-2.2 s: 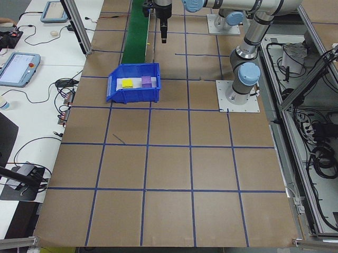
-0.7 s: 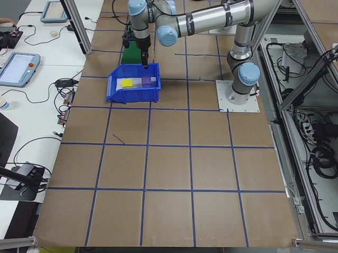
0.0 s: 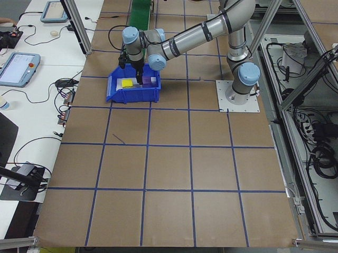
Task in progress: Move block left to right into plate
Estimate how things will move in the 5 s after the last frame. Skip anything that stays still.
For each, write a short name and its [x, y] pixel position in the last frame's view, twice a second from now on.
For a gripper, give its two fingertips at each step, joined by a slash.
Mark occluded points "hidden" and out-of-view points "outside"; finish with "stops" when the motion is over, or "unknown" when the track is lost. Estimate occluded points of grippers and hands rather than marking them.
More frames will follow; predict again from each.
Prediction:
purple block: [147, 82] [147, 82] [142, 70] [137, 57] [136, 57] [135, 57] [133, 57] [134, 54] [134, 51] [135, 47] [135, 44]
right gripper: [140, 85]/[140, 79] [143, 87]/[144, 82] [139, 75]/[140, 69] [134, 60]/[135, 55] [133, 60]/[134, 54] [132, 59]/[133, 54] [130, 59]/[132, 53] [129, 65]/[129, 59] [127, 71]/[127, 66] [126, 78]/[127, 72] [126, 85]/[126, 79]
left gripper: outside outside outside outside outside outside outside outside [138, 12]/[138, 7] [137, 16]/[137, 12] [136, 21]/[137, 16]

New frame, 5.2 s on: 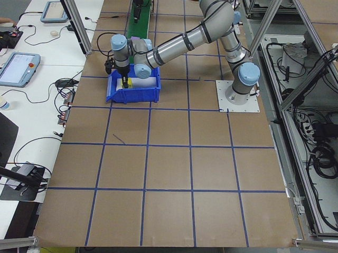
yellow block: [127, 84] [130, 72] [133, 61] [137, 49] [136, 51] [135, 53] [135, 56] [135, 53] [135, 50] [136, 46] [136, 43]
right gripper: [126, 87]/[126, 82] [129, 75]/[129, 70] [132, 63]/[133, 59] [135, 51]/[136, 47] [134, 53]/[135, 48] [133, 55]/[134, 50] [132, 57]/[133, 52] [139, 51]/[140, 46] [146, 45]/[147, 40] [152, 44]/[152, 39] [157, 42]/[157, 38]

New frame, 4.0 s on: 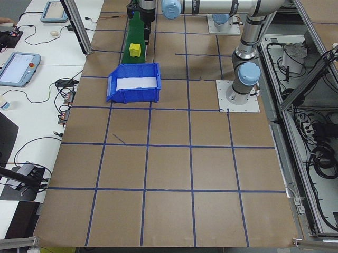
yellow block: [135, 50] [136, 46] [136, 43] [136, 39] [137, 37] [137, 34] [138, 31] [138, 28] [139, 25] [139, 23] [139, 16]
right gripper: [146, 45]/[147, 40] [151, 44]/[152, 39] [157, 43]/[157, 38] [161, 42]/[161, 37] [162, 43]/[162, 38] [163, 44]/[163, 40] stops
left gripper: outside outside outside outside outside outside [135, 6]/[136, 3] [133, 13]/[134, 9] [135, 15]/[136, 11] [136, 17]/[137, 13] [137, 15]/[138, 10]

